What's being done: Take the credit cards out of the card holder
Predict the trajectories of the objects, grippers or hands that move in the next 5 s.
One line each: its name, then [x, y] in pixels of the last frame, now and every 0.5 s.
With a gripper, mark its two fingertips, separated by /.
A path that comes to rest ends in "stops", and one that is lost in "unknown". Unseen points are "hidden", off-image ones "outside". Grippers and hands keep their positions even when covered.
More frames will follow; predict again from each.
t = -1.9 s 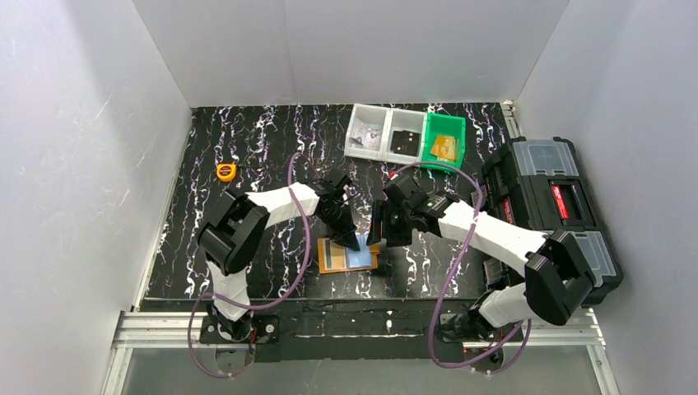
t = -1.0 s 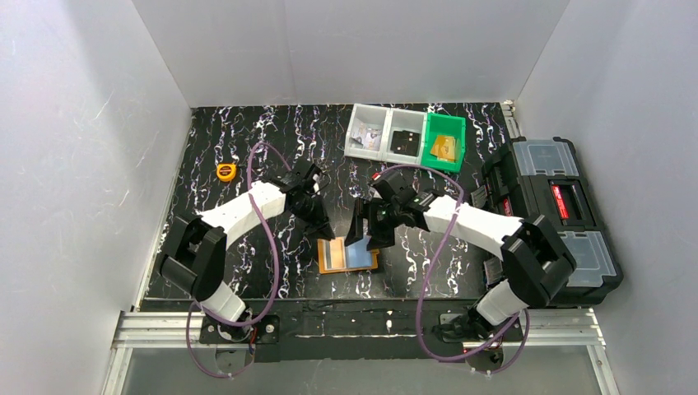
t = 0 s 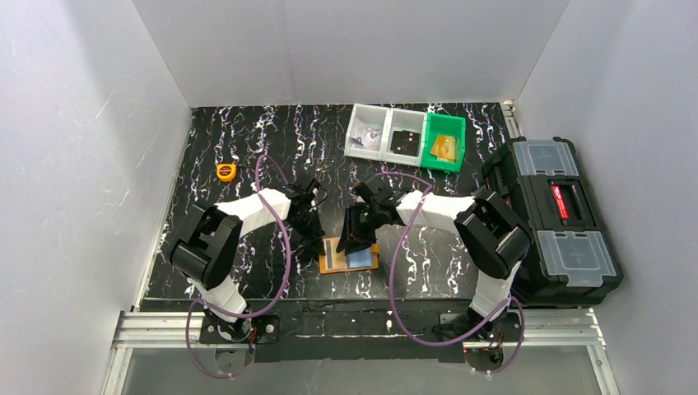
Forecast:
robot's right gripper: [337, 250]/[345, 252] [338, 252]/[345, 255] [339, 255]/[343, 256] [344, 255]/[344, 255] [347, 254]/[347, 254] [345, 253]/[349, 255] [347, 254]/[347, 254] [352, 253]/[352, 254] [353, 253]/[355, 254] [350, 252]/[352, 254] [347, 251]/[350, 253]

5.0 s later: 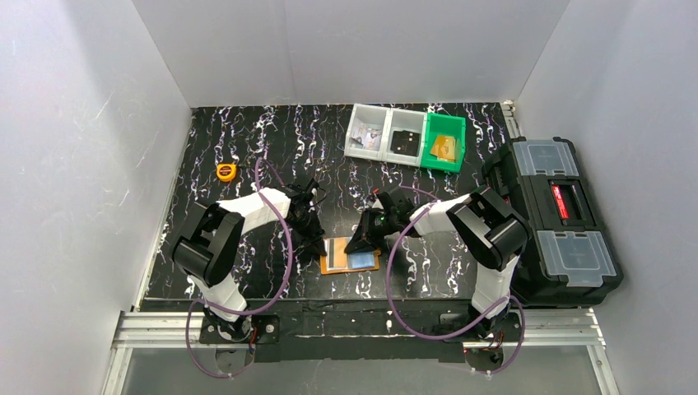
gold card with black stripe: [338, 253] [338, 253] [343, 253] [346, 253] [345, 253] [350, 252] [356, 251] [362, 250] [365, 248] [364, 246] [355, 235]
robot's left gripper: [325, 254]/[325, 254] [324, 254]/[324, 254] [324, 254]/[324, 254] [324, 255]/[324, 255] [325, 254]/[325, 254] [324, 255]/[324, 255] [324, 254]/[324, 254] [322, 253]/[322, 253] [318, 239]/[322, 238] [322, 237]/[338, 232] [339, 222]/[352, 214]
robot's right gripper: [345, 250]/[347, 251] [346, 250]/[346, 250] [351, 250]/[351, 250] [352, 249]/[356, 251] [347, 250]/[350, 252] [353, 250]/[353, 250] [363, 250]/[363, 250] [367, 247]/[367, 247] [368, 244]/[368, 244] [366, 242]/[366, 242] [357, 227]/[357, 227]

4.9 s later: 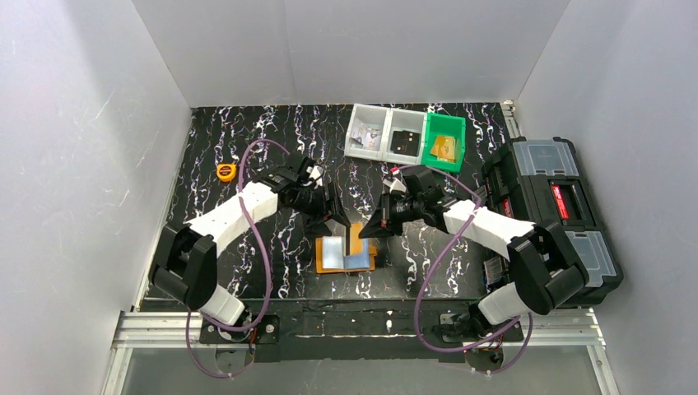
gold card with black stripe: [357, 238] [351, 227] [350, 221] [352, 215] [356, 212] [381, 186] [422, 155] [442, 148] stops
robot's left gripper: [333, 232]/[349, 225] [343, 219]/[351, 213] [350, 208]/[350, 208] [353, 200]/[353, 200] [344, 212]/[356, 195] [321, 215]/[344, 200] [314, 223]/[339, 211] stops
robot's right gripper: [360, 234]/[360, 234] [354, 221]/[354, 221] [351, 213]/[355, 221] [349, 209]/[351, 214] [351, 213]/[351, 213] [379, 189]/[379, 189] [439, 146]/[439, 146] [444, 139]/[444, 139] [439, 143]/[445, 146] [435, 130]/[451, 138] [433, 143]/[458, 158]

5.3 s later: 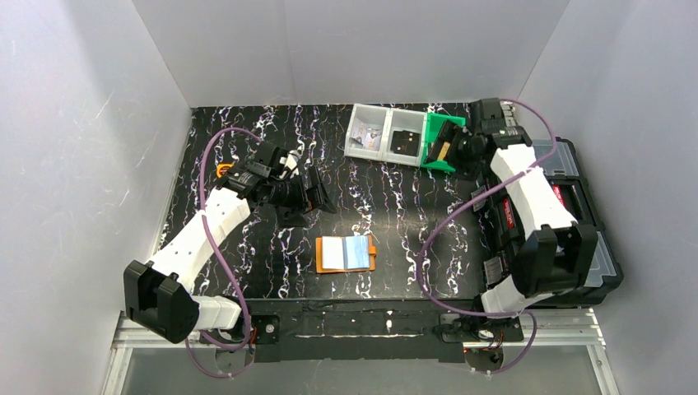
robot's left gripper: [309, 222]/[336, 211] [295, 245]/[323, 234] [305, 258]/[324, 250] [314, 260]/[330, 253] [319, 259]/[332, 253] [323, 257]/[331, 252] [333, 248]/[341, 243] [344, 248]/[354, 243] [344, 252]/[356, 246] [344, 248]/[356, 241] [347, 233]/[360, 228]
robot's right gripper: [426, 160]/[452, 175] [366, 224]/[394, 229] [359, 247]/[382, 250] [365, 251]/[377, 252] [371, 257]/[379, 258] [373, 258]/[376, 258] [367, 258]/[370, 259] [360, 257]/[363, 257] [362, 253]/[365, 254] [369, 245]/[374, 246] [366, 233]/[375, 234]

